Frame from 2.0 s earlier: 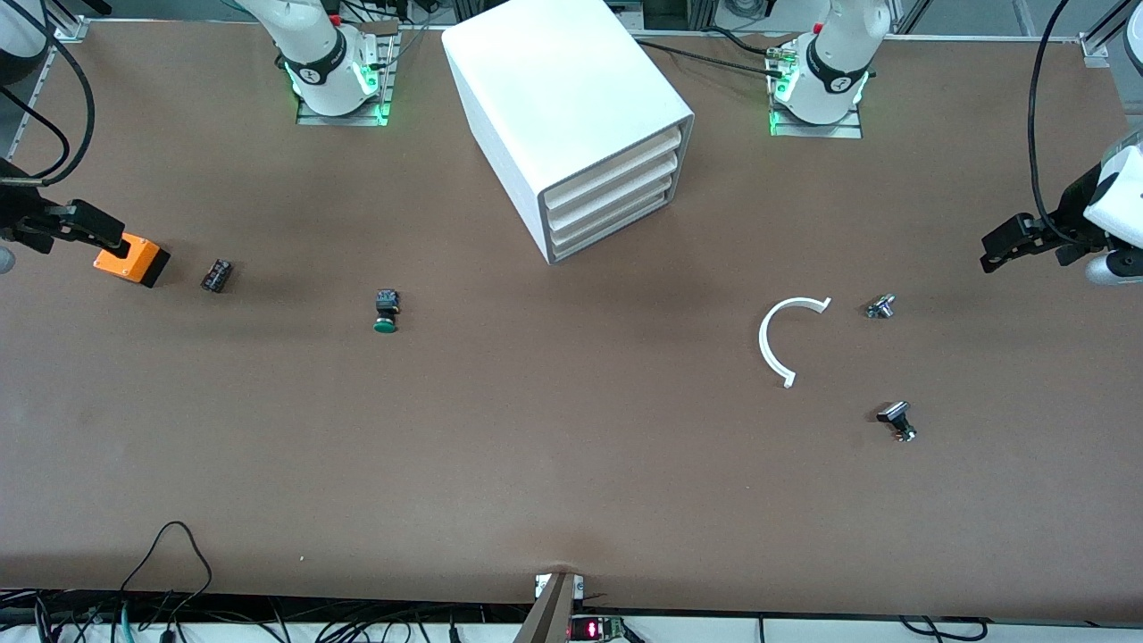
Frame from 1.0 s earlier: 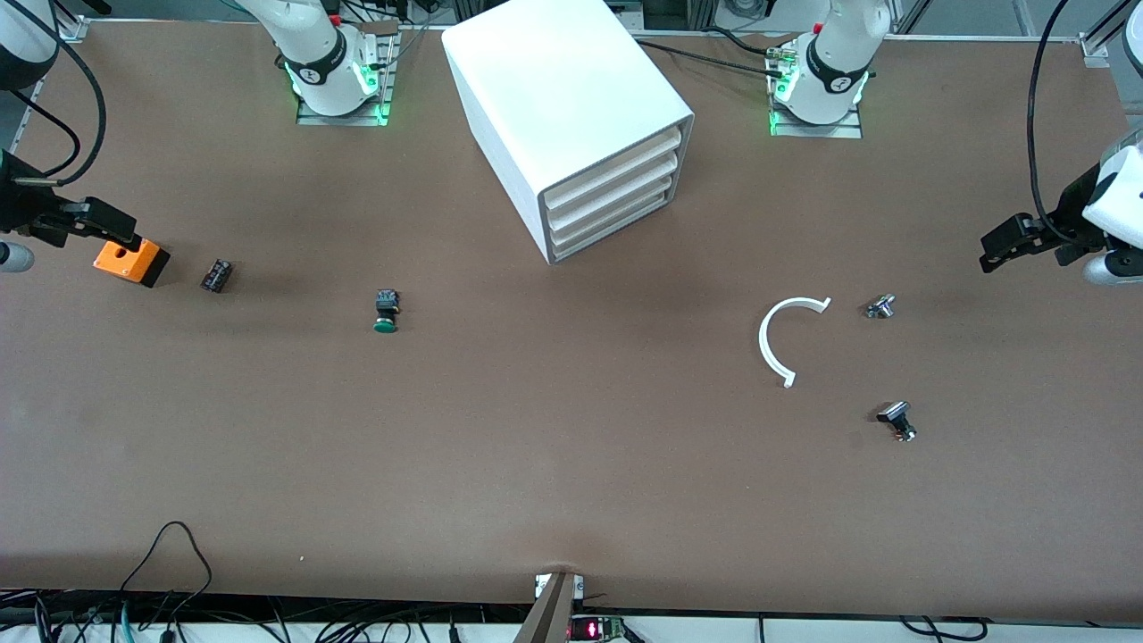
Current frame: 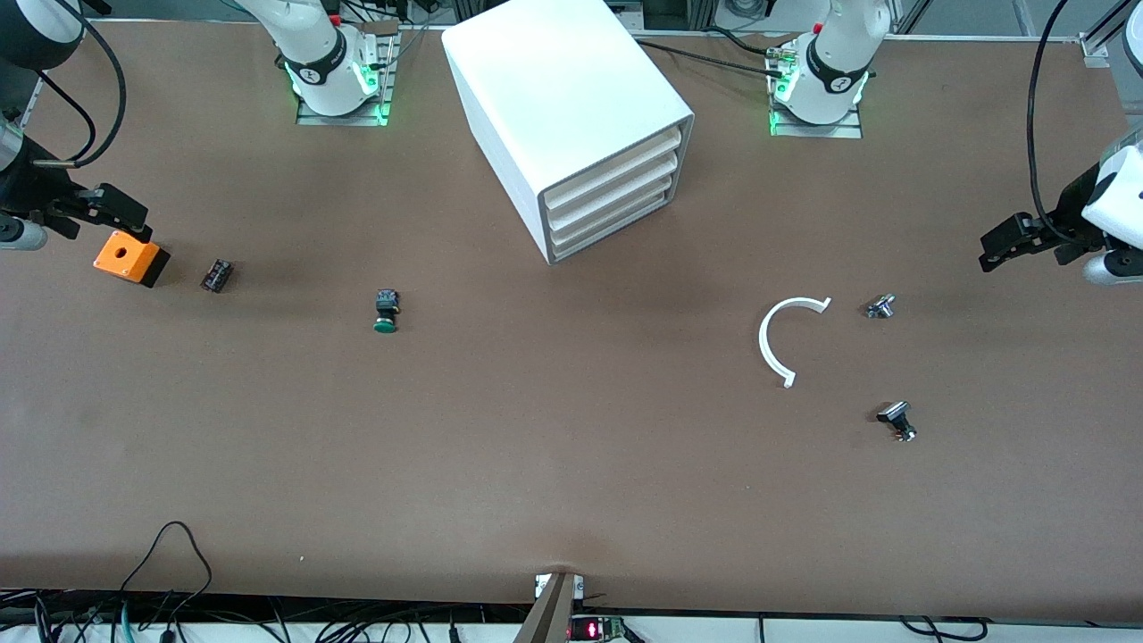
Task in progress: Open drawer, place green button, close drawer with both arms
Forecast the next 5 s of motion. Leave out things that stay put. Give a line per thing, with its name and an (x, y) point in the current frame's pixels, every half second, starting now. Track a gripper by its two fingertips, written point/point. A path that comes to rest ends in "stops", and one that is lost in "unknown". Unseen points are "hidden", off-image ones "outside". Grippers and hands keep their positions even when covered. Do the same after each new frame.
robot's left gripper: (985, 265)/(1055, 259) (985, 265)/(1055, 259) (985, 265)/(1055, 259) (984, 265)/(1054, 259) (977, 269)/(1048, 264) (913, 282)/(979, 283) (807, 292)/(857, 297) (727, 277)/(761, 275) (657, 238)/(687, 245) (623, 213)/(647, 221) (608, 203)/(627, 208)
robot's right gripper: (79, 234)/(145, 238) (88, 235)/(153, 239) (110, 259)/(172, 262) (142, 294)/(202, 295) (170, 313)/(228, 313) (186, 333)/(244, 331) (207, 335)/(263, 331) (233, 343)/(288, 337) (280, 352)/(331, 344) (317, 349)/(366, 339) (326, 334)/(374, 324)

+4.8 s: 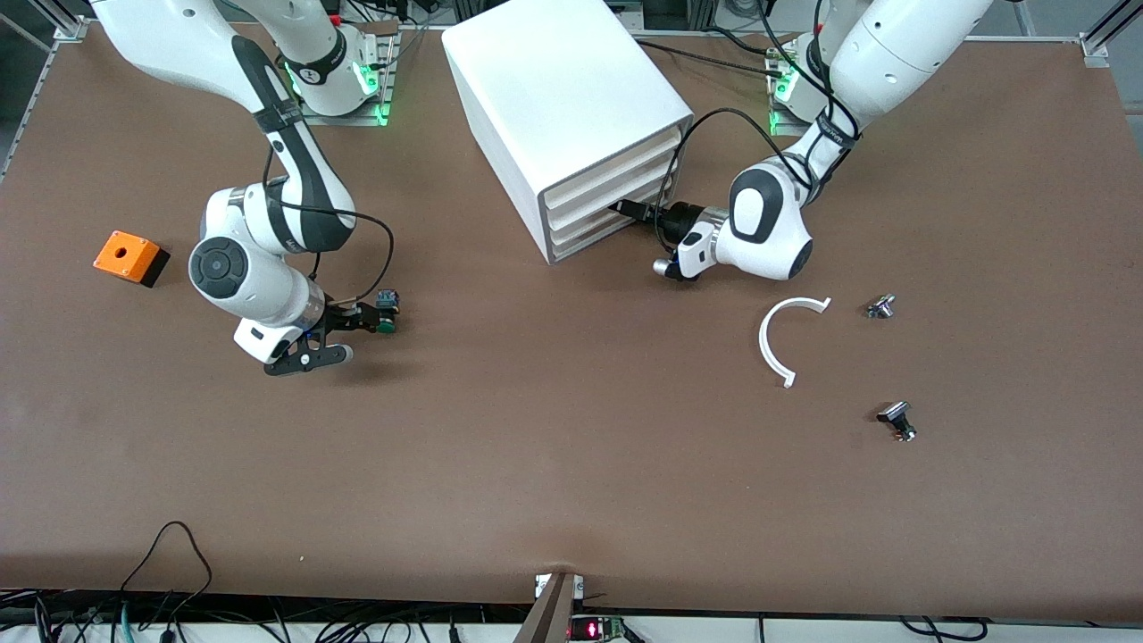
green push button: (386, 311) (386, 311) (386, 311) (386, 311) (386, 311) (386, 311) (384, 326) (381, 347) (378, 368) (424, 358) (515, 314)
white drawer: (577, 188) (580, 190) (609, 217) (634, 242) stops
robot's left gripper: (609, 204)/(630, 210) (611, 204)/(619, 207) (653, 256)/(660, 258) (669, 276)/(677, 279) (682, 285)/(705, 293) (718, 298)/(742, 310) (800, 300)/(837, 322) (889, 241)/(947, 273) (950, 237)/(1013, 263) (955, 237)/(1022, 264) (967, 244)/(1039, 270)
robot's right gripper: (322, 337)/(370, 328) (332, 331)/(378, 321) (341, 332)/(387, 321) (358, 319)/(403, 315) (360, 307)/(404, 304) (357, 297)/(401, 294) (369, 295)/(394, 293) (373, 300)/(391, 299) (365, 347)/(386, 342) (393, 352)/(413, 340) (485, 318)/(498, 299)

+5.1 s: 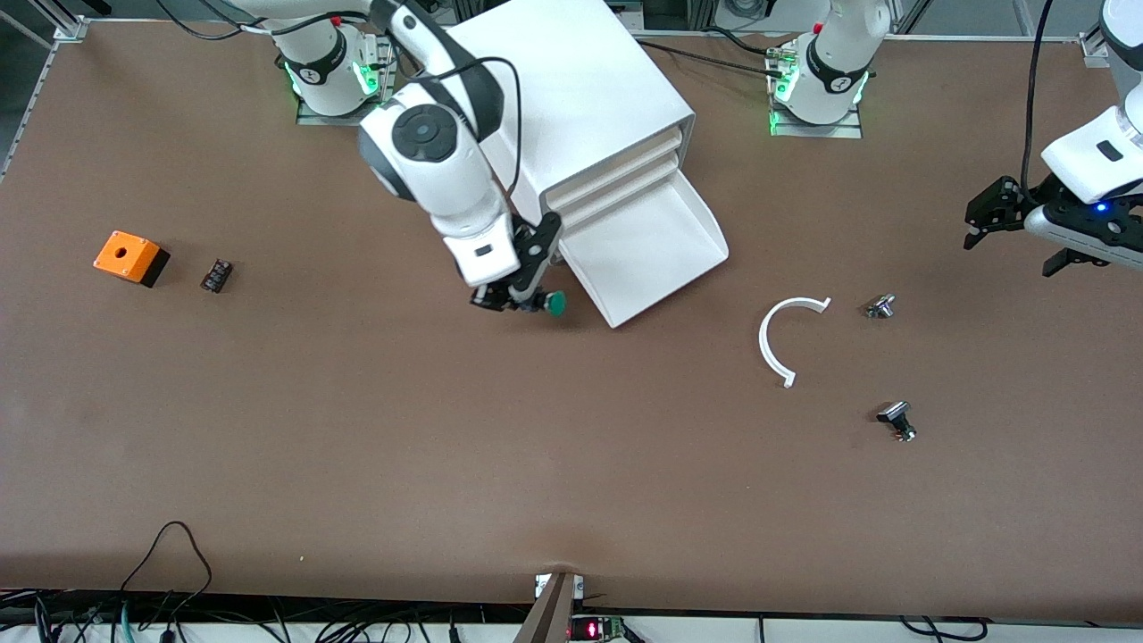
green push button: (543, 300) (613, 257) (623, 260) (632, 262) (641, 264) stops
robot's left gripper: (969, 246)/(1042, 270) (990, 237)/(1069, 259) (998, 221)/(1079, 243) (991, 217)/(1069, 226) (984, 217)/(1060, 220) (981, 217)/(1058, 219) (978, 209)/(1055, 212) (975, 209)/(1052, 214) (920, 248)/(991, 259) (882, 284)/(943, 294) (841, 302)/(896, 301)
robot's right gripper: (510, 307)/(520, 288) (589, 271)/(592, 251) (619, 288)/(616, 268) (631, 276)/(626, 258) (624, 281)/(619, 263) (627, 288)/(618, 260) (625, 299)/(617, 253) (581, 303)/(584, 251) (481, 324)/(516, 273) (401, 321)/(459, 294) (366, 291)/(422, 312)

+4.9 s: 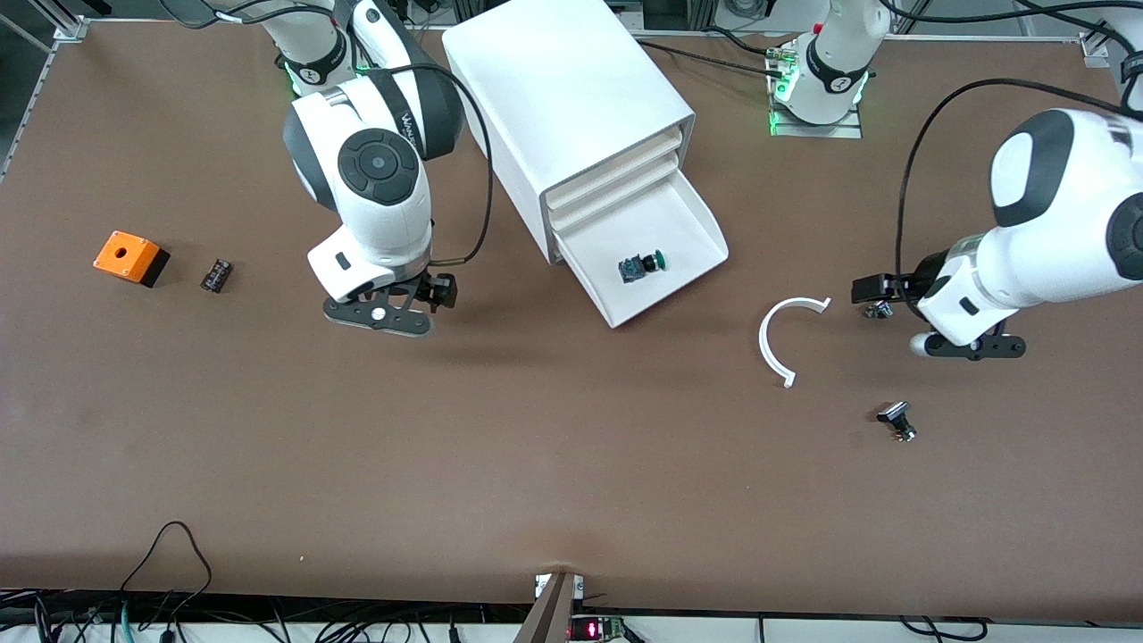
white drawer: (634, 245) (634, 245) (634, 245) (631, 242) (609, 219) (587, 196) (577, 188) stops
robot's left gripper: (852, 297)/(909, 298) (772, 321)/(821, 308) (706, 336)/(749, 322) (679, 318)/(720, 301) (658, 297)/(698, 281) (618, 255)/(659, 240) (601, 225)/(642, 214) (608, 234)/(650, 221) (707, 300)/(750, 285) (830, 267)/(885, 259) (902, 232)/(972, 226)
robot's right gripper: (370, 294)/(429, 308) (308, 300)/(360, 331) (221, 294)/(280, 321) (136, 288)/(200, 304) (99, 269)/(164, 280) (93, 255)/(161, 259) (101, 231)/(168, 229) (99, 228)/(165, 231) (94, 231)/(160, 235) (81, 231)/(145, 239) (80, 233)/(146, 237)

